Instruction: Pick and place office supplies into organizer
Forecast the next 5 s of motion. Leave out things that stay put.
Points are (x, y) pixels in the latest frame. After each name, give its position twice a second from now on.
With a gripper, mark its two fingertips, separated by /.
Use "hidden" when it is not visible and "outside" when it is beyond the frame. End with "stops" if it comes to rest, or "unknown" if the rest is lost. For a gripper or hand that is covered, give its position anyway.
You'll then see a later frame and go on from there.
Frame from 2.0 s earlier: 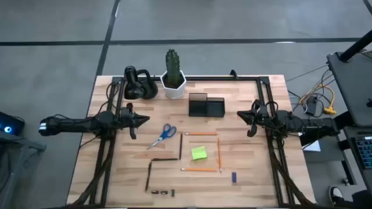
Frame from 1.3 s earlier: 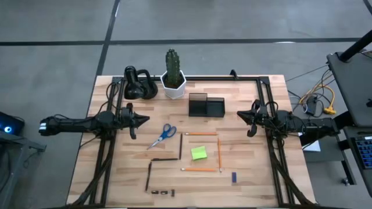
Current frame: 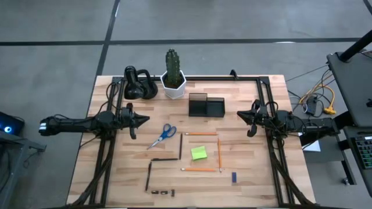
robot's left gripper: (148, 118)/(148, 118) (148, 118)/(148, 118) (148, 118)/(148, 118) (148, 118)/(148, 118) (144, 112)/(144, 112) (137, 104)/(137, 104) (138, 101)/(137, 104) (135, 99)/(134, 102) stops
robot's right gripper: (236, 113)/(236, 113) (236, 113)/(236, 113) (236, 113)/(236, 113) (236, 112)/(236, 112) (239, 110)/(239, 110) (245, 104)/(245, 104) (243, 105)/(242, 105) (236, 104)/(236, 100) (224, 114)/(225, 110) (210, 123)/(211, 119) (204, 126)/(204, 122)

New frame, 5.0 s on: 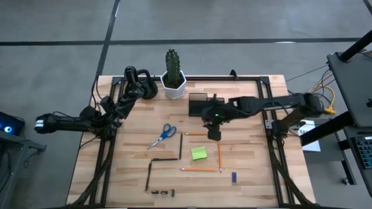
robot's right gripper: (204, 126)/(204, 122) (197, 129)/(197, 125) (196, 133)/(195, 129) (197, 136)/(196, 133) (197, 135)/(196, 132) (195, 136)/(195, 133) (194, 136)/(194, 132) (197, 136)/(197, 132) (197, 136)/(197, 134) stops

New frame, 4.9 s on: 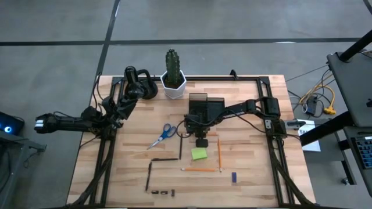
orange pencil: (203, 134) (205, 134) (203, 132) (198, 125) hidden hidden hidden (189, 88) (196, 81) (201, 77) (200, 77)
robot's right gripper: (198, 135)/(198, 135) (201, 135)/(201, 135) (197, 133)/(197, 133) (193, 127)/(193, 126) (186, 115)/(186, 115) (182, 104)/(182, 104) (179, 91)/(179, 91) (187, 81)/(187, 81) (195, 78)/(195, 78) (200, 75)/(200, 75) (203, 74)/(203, 74)

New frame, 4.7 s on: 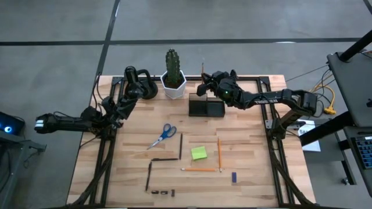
orange pencil: (203, 75) (199, 78) (195, 82) (191, 85) (190, 88) (190, 90) (190, 92) stops
robot's right gripper: (202, 74)/(202, 74) (200, 75)/(200, 75) (192, 81)/(192, 81) (190, 81)/(190, 81) (188, 84)/(188, 84) (187, 85)/(187, 85) (188, 89)/(188, 89) (190, 90)/(190, 90) (189, 90)/(189, 90) stops

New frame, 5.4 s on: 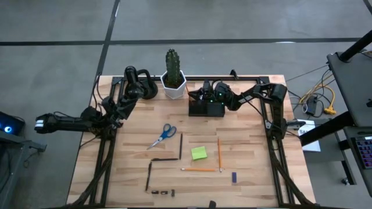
robot's right gripper: (188, 93)/(188, 93) (188, 92)/(188, 91) (188, 91)/(189, 89) (192, 91)/(193, 88) (201, 100)/(201, 97) (203, 105)/(204, 104) (205, 116)/(205, 116) (210, 131)/(212, 131) (213, 140)/(214, 140) (214, 145)/(215, 143) (219, 145)/(222, 144)

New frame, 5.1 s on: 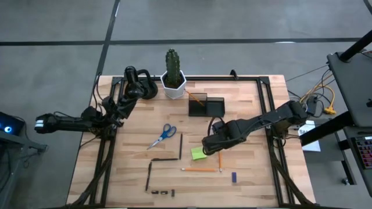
robot's right gripper: (219, 145)/(223, 144) (218, 151)/(224, 150) (218, 153)/(223, 153) (216, 149)/(221, 149) (216, 146)/(220, 146) (216, 147)/(220, 147) (220, 147)/(223, 147) (220, 150)/(222, 149) (220, 154)/(222, 154) (221, 154)/(221, 154) (217, 153)/(217, 153)

